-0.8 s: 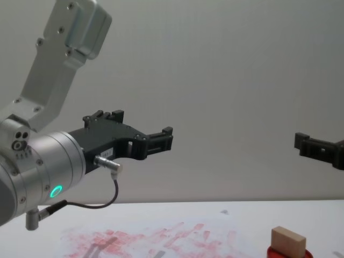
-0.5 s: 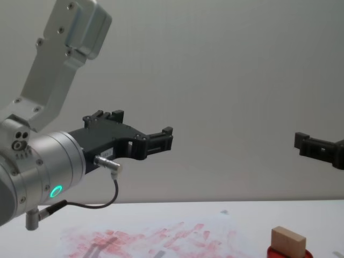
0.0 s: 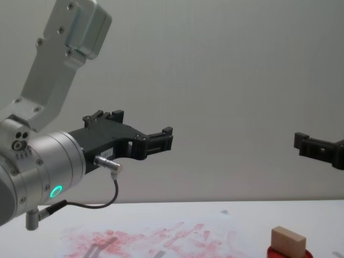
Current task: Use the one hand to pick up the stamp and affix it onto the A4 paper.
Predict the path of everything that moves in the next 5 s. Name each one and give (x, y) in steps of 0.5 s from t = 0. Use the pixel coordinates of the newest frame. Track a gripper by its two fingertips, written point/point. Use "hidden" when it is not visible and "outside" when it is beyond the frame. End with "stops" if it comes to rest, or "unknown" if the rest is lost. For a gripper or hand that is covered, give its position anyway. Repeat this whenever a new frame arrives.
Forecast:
wooden block stamp: (289, 243) (289, 243) (289, 243) (289, 243) (289, 243) (289, 243) (289, 243) (289, 243) (289, 243) (285, 244) (279, 233)
robot's right gripper: (293, 143)/(340, 134) (293, 143)/(340, 134) (292, 146)/(338, 137) (296, 167)/(342, 157) (291, 196)/(336, 187) (267, 218)/(308, 206) (257, 231)/(297, 218) (253, 241)/(292, 227) (256, 245)/(287, 233) (265, 243)/(279, 238) (266, 235)/(274, 231)

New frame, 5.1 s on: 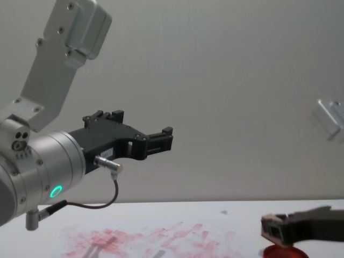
wooden block stamp: (277, 231) (236, 185) (203, 200) (183, 237) (180, 252) (181, 249) (186, 201) (223, 169) (261, 181) (281, 208) (283, 222)
robot's right gripper: (263, 229)/(271, 225) (222, 181)/(231, 177) (177, 183)/(185, 180) (165, 233)/(172, 229) (166, 256)/(174, 252) (167, 257)/(174, 252) (170, 201)/(178, 197) (207, 154)/(215, 151) (254, 174)/(263, 172) (270, 206)/(279, 204) (276, 224)/(284, 222)

